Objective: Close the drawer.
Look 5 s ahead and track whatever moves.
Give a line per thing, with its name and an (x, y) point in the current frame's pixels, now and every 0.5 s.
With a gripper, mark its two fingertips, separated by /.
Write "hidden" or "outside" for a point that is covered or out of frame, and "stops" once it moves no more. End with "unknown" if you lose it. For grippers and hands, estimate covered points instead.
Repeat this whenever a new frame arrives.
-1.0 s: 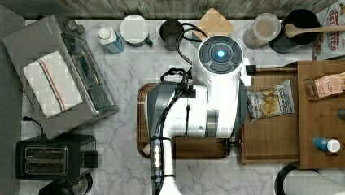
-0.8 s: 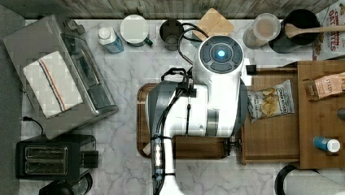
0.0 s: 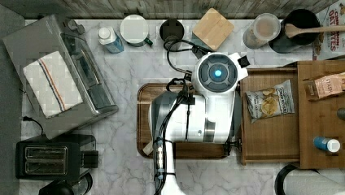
wooden drawer with black handle: (268, 115) (268, 115) (268, 115) (268, 115) (268, 115) (268, 115) (276, 115) (288, 115) (307, 114) (322, 114) (322, 114)
bag of potato chips: (270, 101) (270, 101) (270, 101) (270, 101) (270, 101) (270, 101) (278, 101) (286, 101) hidden hidden hidden
gripper: (207, 86)/(202, 84) (205, 99)/(200, 99) (200, 100)/(196, 100) (200, 106)/(196, 106) (204, 110)/(200, 110) (214, 111)/(210, 111) (229, 109)/(225, 109) (240, 109)/(236, 109) (258, 109)/(254, 110) (277, 108)/(272, 109) (277, 107)/(273, 108)

